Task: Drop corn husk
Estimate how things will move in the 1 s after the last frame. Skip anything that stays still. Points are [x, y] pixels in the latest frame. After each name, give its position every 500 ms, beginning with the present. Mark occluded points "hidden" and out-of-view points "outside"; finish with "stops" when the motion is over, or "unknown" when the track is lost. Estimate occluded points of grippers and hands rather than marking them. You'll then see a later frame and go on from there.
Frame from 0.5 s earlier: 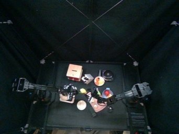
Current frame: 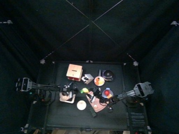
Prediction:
green corn husk: [82, 91] [83, 91] [83, 96]

